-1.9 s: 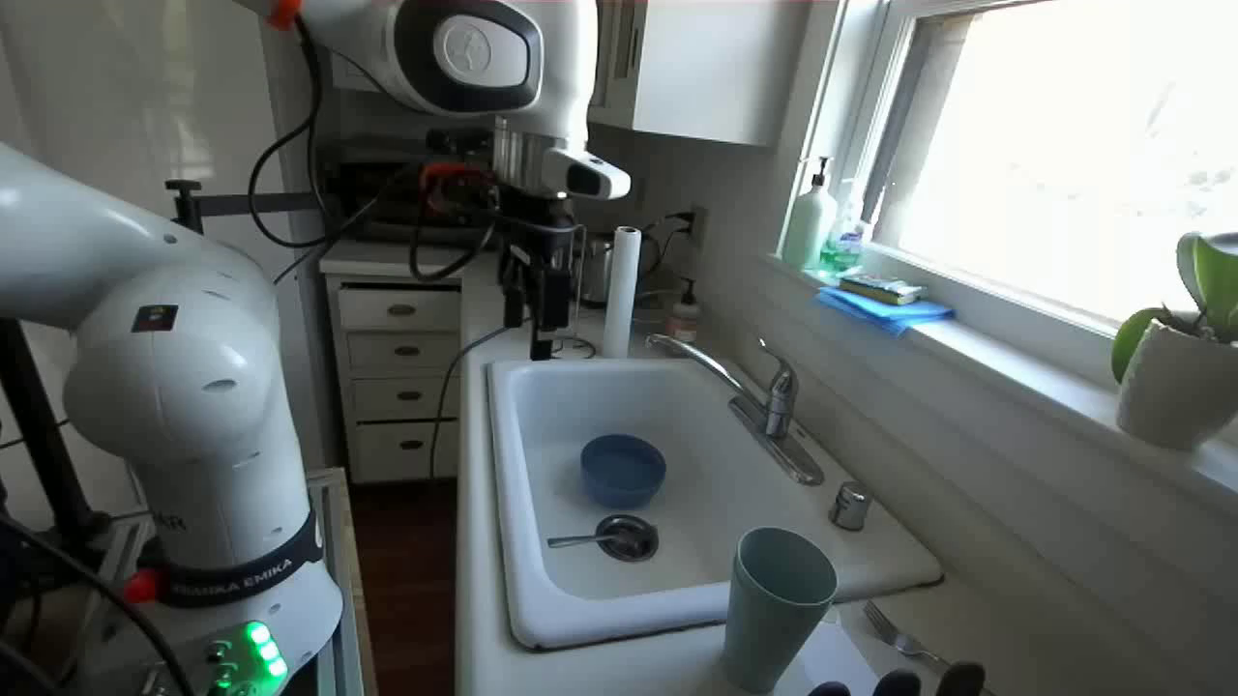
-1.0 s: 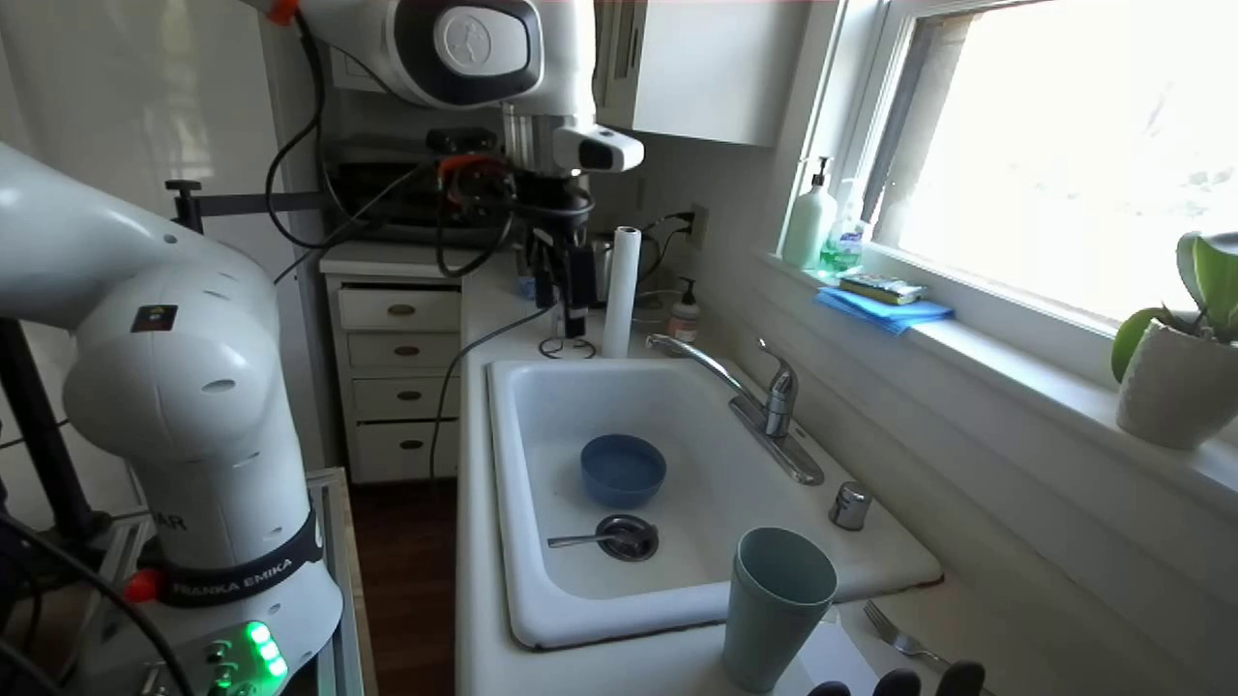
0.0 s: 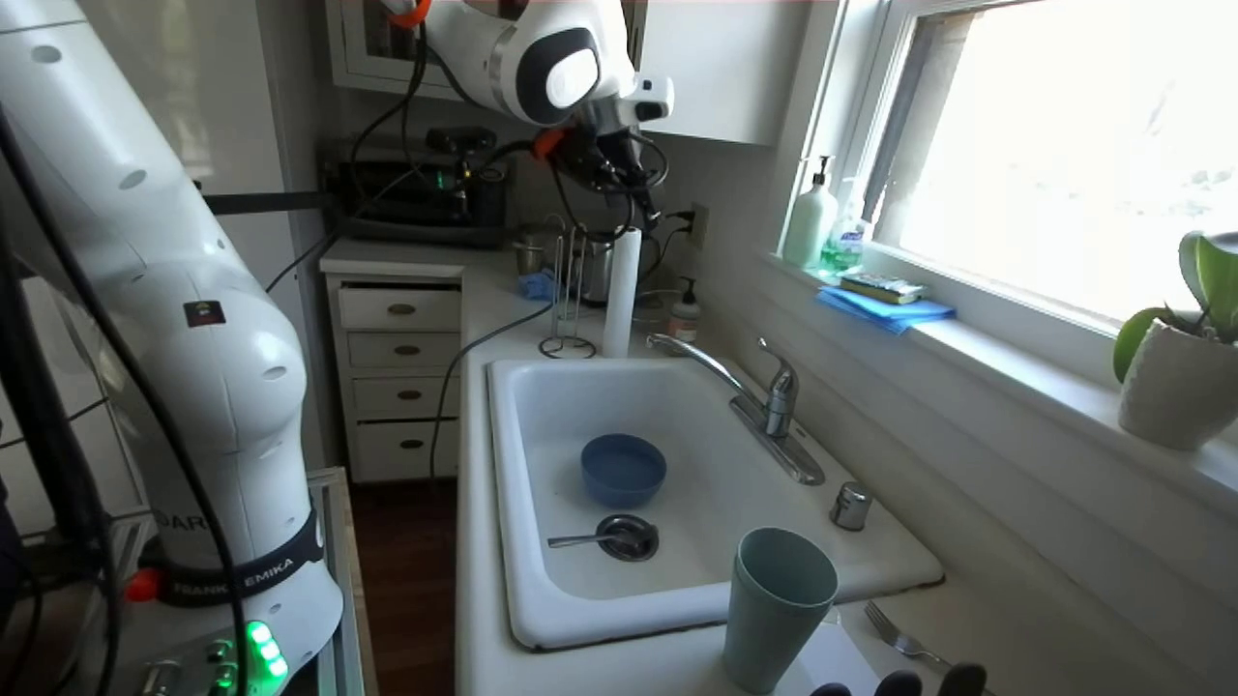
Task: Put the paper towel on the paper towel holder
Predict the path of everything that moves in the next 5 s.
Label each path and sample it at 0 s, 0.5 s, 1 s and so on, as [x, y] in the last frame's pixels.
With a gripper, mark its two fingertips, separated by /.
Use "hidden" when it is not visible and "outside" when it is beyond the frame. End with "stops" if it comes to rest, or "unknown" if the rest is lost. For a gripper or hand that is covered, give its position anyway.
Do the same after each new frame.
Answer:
gripper: [652, 228]/[617, 208] [651, 229]/[617, 209] [656, 224]/[613, 210] [665, 218]/[620, 207] [667, 225]/[623, 215] [666, 226]/[623, 218] [666, 232]/[623, 226] [674, 232]/[632, 227] [667, 236]/[632, 231] [655, 243]/[641, 241] [649, 247]/[649, 247]

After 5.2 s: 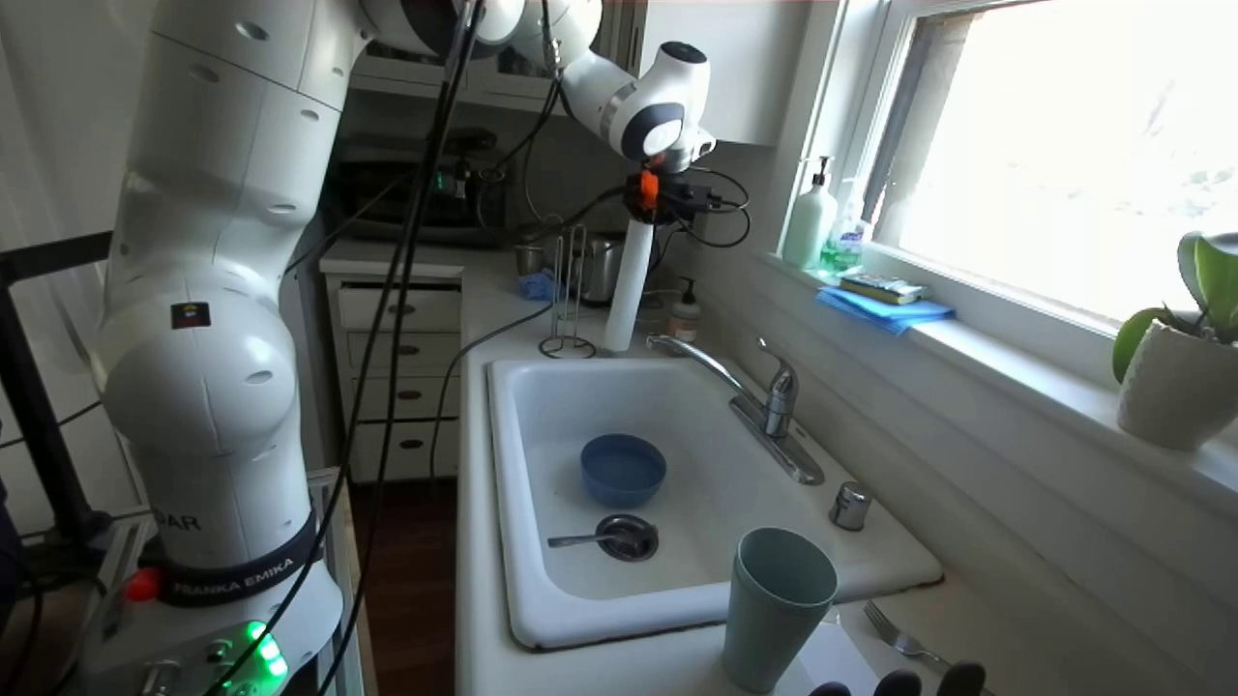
white paper towel roll: [631, 282] [629, 239] [626, 207] [614, 177] [598, 147] [587, 132] [583, 144] [580, 157] [578, 178] [576, 220] [574, 263]
gripper: [653, 236]/[651, 236] [651, 187]/[650, 187] [640, 143]/[639, 143] [634, 129]/[632, 129] [609, 79]/[608, 79] [597, 69]/[596, 69] [596, 85]/[595, 85] [595, 98]/[594, 98] [591, 114]/[590, 114] [590, 128]/[589, 128] [597, 132]/[583, 132]

